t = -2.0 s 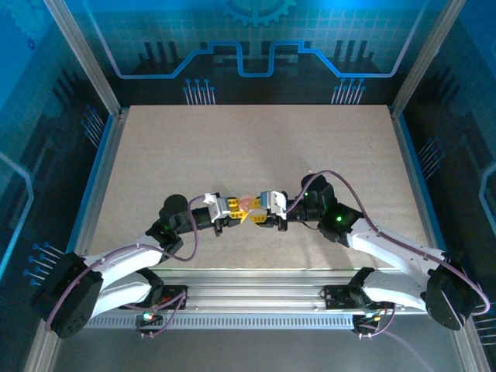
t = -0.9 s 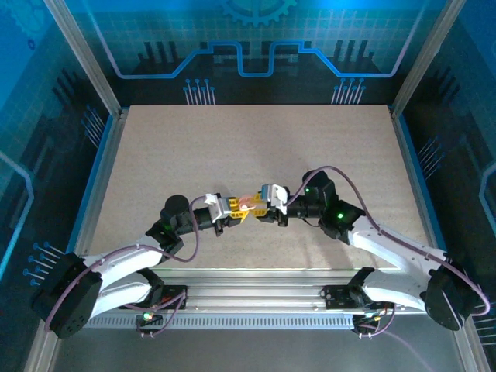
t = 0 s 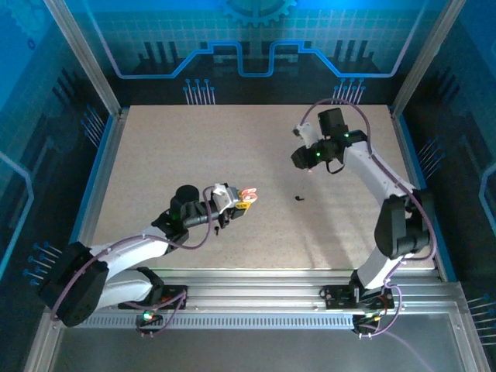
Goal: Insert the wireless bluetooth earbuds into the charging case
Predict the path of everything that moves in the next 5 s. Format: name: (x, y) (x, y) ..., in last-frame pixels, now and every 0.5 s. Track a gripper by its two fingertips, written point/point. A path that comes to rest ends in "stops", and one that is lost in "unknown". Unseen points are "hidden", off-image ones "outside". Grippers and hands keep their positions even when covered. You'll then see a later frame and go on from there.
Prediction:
pink charging case: (248, 195) (248, 189) (247, 186) (246, 184) (242, 181) (241, 179) (242, 179) (243, 181) (243, 185) (247, 187) (250, 188)
pink earbud: (310, 171) (310, 171) (310, 171) (310, 171) hidden hidden hidden hidden (288, 185) hidden hidden
robot's left gripper: (247, 198)/(249, 202) (247, 194)/(249, 197) (246, 189)/(249, 192) (244, 187)/(247, 190) (240, 184)/(243, 187) (239, 183)/(242, 187) (240, 183)/(243, 186) (241, 184)/(244, 187) (242, 191)/(245, 193) (247, 192)/(250, 195) (250, 191)/(252, 194)
robot's right gripper: (294, 160)/(300, 157) (303, 154)/(309, 158) (314, 159)/(317, 166) (310, 169)/(311, 175) (308, 166)/(310, 174) (308, 170)/(309, 176) (309, 173)/(309, 176) (300, 183)/(301, 186) (289, 183)/(293, 186) (277, 172)/(281, 173) (267, 161)/(271, 160)

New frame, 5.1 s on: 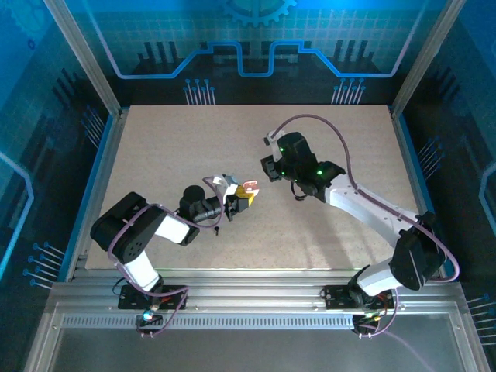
pink charging case: (250, 188) (252, 181) (251, 179) (251, 177) (251, 176) (251, 176) (250, 175) (251, 174) (252, 178) (253, 184) (256, 189)
pink earbud: hidden hidden hidden hidden hidden hidden (253, 172) (254, 170) (255, 174) (257, 181) (259, 186)
robot's left gripper: (250, 191)/(252, 194) (252, 184)/(254, 187) (252, 182)/(254, 186) (252, 179)/(255, 183) (252, 179)/(255, 182) (252, 179)/(255, 182) (252, 179)/(254, 182) (252, 177)/(254, 180) (252, 180)/(254, 184) (253, 187)/(255, 192) (256, 192)/(257, 197)
robot's right gripper: (266, 161)/(270, 159) (258, 167)/(261, 164) (256, 170)/(259, 167) (256, 171)/(259, 168) (255, 174)/(257, 170) (252, 176)/(257, 169) (249, 179)/(257, 169) (260, 170)/(271, 163) (268, 182)/(281, 172) (272, 192)/(280, 177) (264, 198)/(269, 183)

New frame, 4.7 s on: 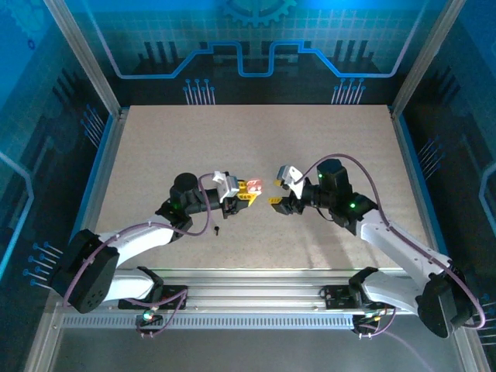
pink charging case: (254, 188) (257, 190) (258, 189) (259, 193) (260, 194) (260, 196) (261, 199) (271, 194) (285, 182) (298, 174) (307, 177)
robot's left gripper: (254, 189)/(256, 194) (256, 193)/(258, 198) (257, 192)/(258, 197) (258, 192)/(259, 197) (259, 194)/(260, 200) (260, 197)/(260, 202) (260, 197)/(261, 206) (256, 182)/(262, 202) (248, 176)/(258, 192) (249, 171)/(258, 185) (252, 171)/(261, 182)
robot's right gripper: (269, 199)/(275, 184) (263, 200)/(266, 185) (261, 200)/(263, 185) (268, 201)/(271, 186) (266, 200)/(266, 185) (265, 203)/(263, 191) (265, 201)/(264, 196) (274, 191)/(274, 187) (287, 178)/(288, 176) (299, 172)/(300, 170) (308, 174)/(310, 173)

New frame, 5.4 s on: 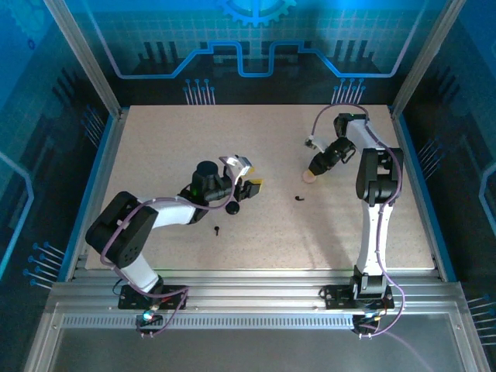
robot's left gripper: (254, 170)/(262, 180) (255, 168)/(263, 178) (245, 165)/(255, 173) (230, 179)/(246, 180) (218, 204)/(236, 203) (224, 208)/(240, 206) (225, 210)/(240, 208) (226, 209)/(238, 208) (226, 208)/(238, 207) (230, 207)/(240, 208) (237, 207)/(246, 209)
robot's right gripper: (309, 174)/(312, 171) (306, 171)/(318, 162) (299, 170)/(314, 160) (299, 176)/(320, 168) (305, 180)/(328, 179) (312, 177)/(338, 178) (319, 186)/(344, 185) (315, 188)/(340, 187) (315, 187)/(340, 189) (303, 192)/(323, 196) (287, 196)/(302, 201)

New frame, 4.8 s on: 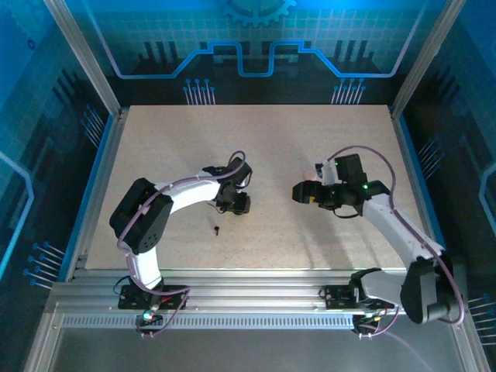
black charging case: hidden hidden (257, 203) (257, 202) (258, 201) (263, 195) (268, 190) (271, 198) (268, 202) (267, 204) (266, 206)
robot's left gripper: (234, 208)/(244, 210) (246, 201)/(255, 206) (252, 201)/(258, 210) (252, 199)/(258, 209) (253, 198)/(258, 207) (251, 192)/(262, 210) (252, 188)/(260, 207) (258, 191)/(260, 209) (262, 197)/(262, 209) (264, 201)/(264, 209) (264, 203)/(264, 208)
robot's right gripper: (293, 195)/(309, 200) (282, 190)/(292, 195) (265, 198)/(273, 200) (258, 200)/(265, 203) (257, 201)/(261, 202) (262, 198)/(264, 198) (274, 192)/(276, 190) (279, 201)/(279, 198) (276, 205)/(275, 202) (276, 206)/(276, 203) (278, 209)/(277, 197)

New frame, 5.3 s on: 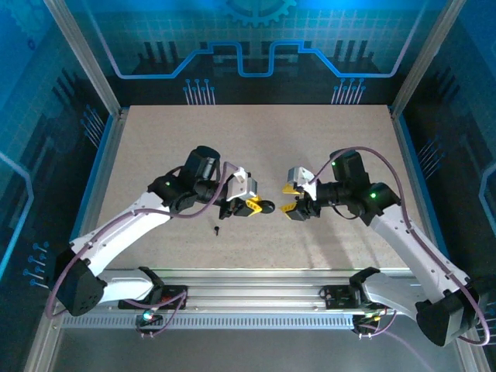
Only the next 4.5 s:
black charging case: (266, 207) (264, 208) (263, 208) (267, 202) (269, 197) (268, 194) stops
robot's left gripper: (260, 204)/(260, 208) (258, 206)/(258, 209) (259, 206)/(258, 209) (259, 193)/(260, 212) (265, 187)/(266, 205) (266, 188)/(266, 205) (267, 191)/(267, 203) (268, 194)/(268, 200) stops
robot's right gripper: (281, 208)/(283, 192) (269, 209)/(270, 192) (265, 209)/(264, 200) (275, 201)/(274, 197) (273, 198)/(273, 194) (273, 194)/(272, 189) (273, 193)/(272, 188) (273, 194)/(272, 189) (274, 199)/(274, 182) (274, 197)/(274, 181)

